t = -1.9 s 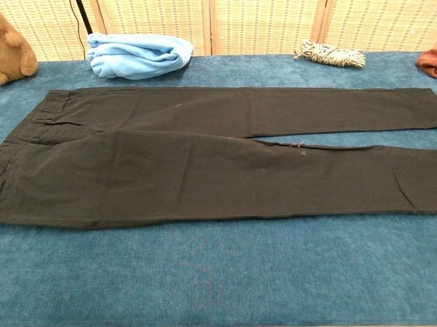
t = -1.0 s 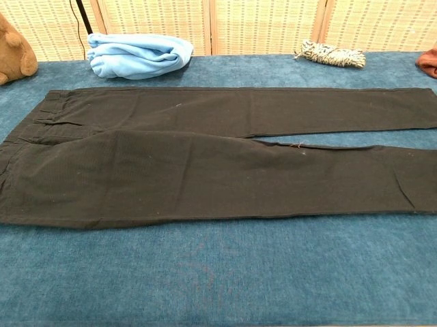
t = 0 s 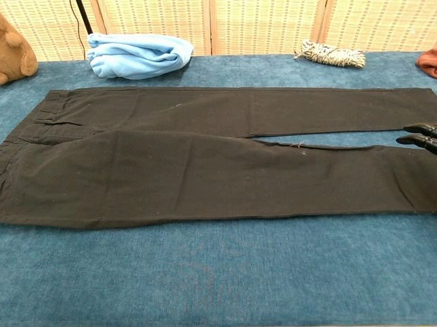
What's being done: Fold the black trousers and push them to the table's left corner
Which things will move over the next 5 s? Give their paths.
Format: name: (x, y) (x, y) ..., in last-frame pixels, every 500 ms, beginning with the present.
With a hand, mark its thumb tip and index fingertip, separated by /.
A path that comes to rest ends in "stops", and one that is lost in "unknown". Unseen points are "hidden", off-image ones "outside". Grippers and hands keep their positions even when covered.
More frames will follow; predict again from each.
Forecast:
black trousers: (208, 154) (208, 154) (208, 153) (208, 153) (207, 152) (207, 151) (207, 151) (207, 151) (207, 151) (207, 149) (207, 141)
right robot hand: (436, 214)/(396, 140) (430, 213)/(393, 140) (423, 195)/(392, 149) (418, 187)/(398, 162) (414, 182)/(412, 174) (413, 178)/(411, 172) (414, 177)/(412, 170) (415, 176)/(414, 170) (415, 177)/(414, 170) (414, 165)/(413, 157) (409, 131)/(407, 124)

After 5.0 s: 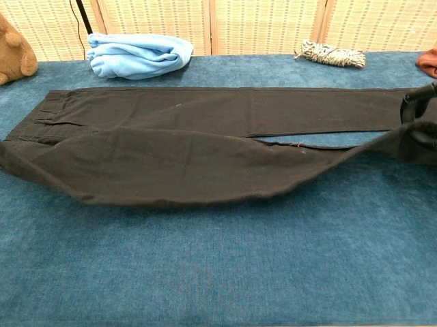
black trousers: (207, 141) (207, 115) (205, 102) (205, 105) (205, 108) (204, 110) (204, 112) (206, 116) stops
left robot hand: outside (1, 74)/(3, 63) (19, 78)/(16, 68) (28, 79)/(25, 70) (34, 81)/(30, 71) (35, 81)/(31, 71) (38, 83)/(35, 63) (34, 92)/(39, 34) (0, 119)/(22, 60) (1, 136)/(18, 72) (4, 144)/(26, 77)
right robot hand: (409, 131)/(407, 124) (392, 91)/(389, 81) (383, 78)/(381, 69) (374, 79)/(372, 70) (373, 81)/(354, 48) (388, 70)/(362, 16) (415, 66)/(391, 7) (436, 67)/(412, 8) outside outside outside

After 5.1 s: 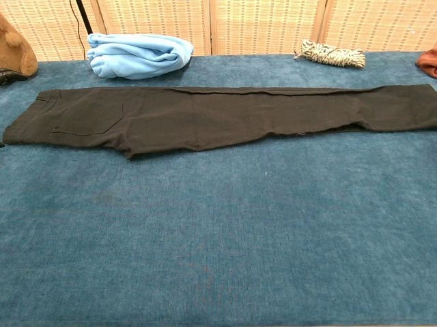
black trousers: (206, 116) (206, 116) (206, 116) (206, 116) (206, 116) (206, 116) (206, 115) (203, 112) (161, 114) (123, 118) (105, 126)
left robot hand: (4, 145)/(28, 78) (20, 144)/(44, 82) (29, 149)/(54, 87) (31, 143)/(54, 86) (27, 139)/(50, 91) (25, 138)/(36, 113) (22, 132)/(27, 116) (14, 116)/(17, 102) outside outside outside

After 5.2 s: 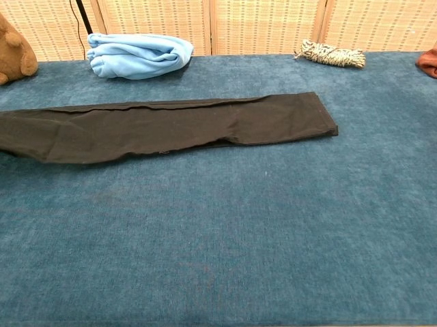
black trousers: (102, 131) (109, 123) (147, 109) (186, 111) (205, 114) (209, 118) (207, 122) stops
left robot hand: outside outside outside (254, 46)/(268, 37) (265, 53)/(283, 43) (258, 38)/(275, 19) (189, 44)/(210, 0) (115, 90)/(152, 37) (57, 146)/(114, 97) (85, 153)/(135, 116) (100, 155)/(141, 128)

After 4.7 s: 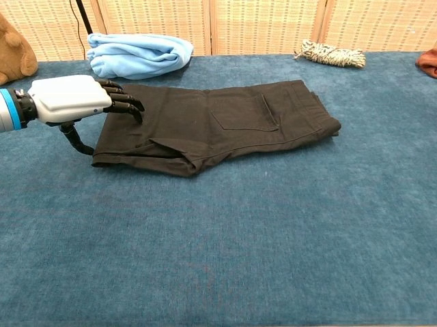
black trousers: (206, 124) (206, 124) (206, 124) (206, 124) (207, 123) (183, 126) (130, 129) (104, 132) (135, 123) (150, 123) (154, 125)
left robot hand: (98, 153)/(141, 123) (101, 156)/(140, 131) (104, 146)/(141, 128) (104, 142)/(135, 131) (107, 131)/(126, 125) (78, 136)/(99, 131) outside (0, 101)/(10, 97) (94, 71)/(113, 68) (173, 97)/(187, 95) (185, 112)/(200, 110)

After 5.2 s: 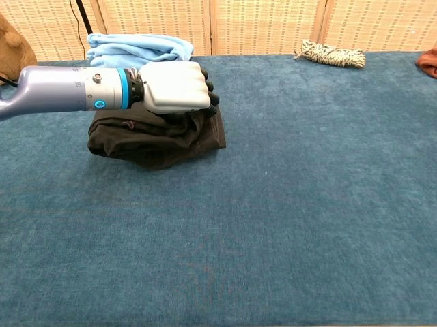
left robot hand: (190, 118)/(205, 117) (197, 103)/(246, 79) (169, 90)/(212, 47) (115, 111)/(152, 66) (122, 130)/(160, 95) (97, 134)/(141, 85) (73, 147)/(124, 89) (75, 161)/(130, 110) (93, 157)/(147, 108) (100, 157)/(156, 110) (103, 151)/(157, 110)

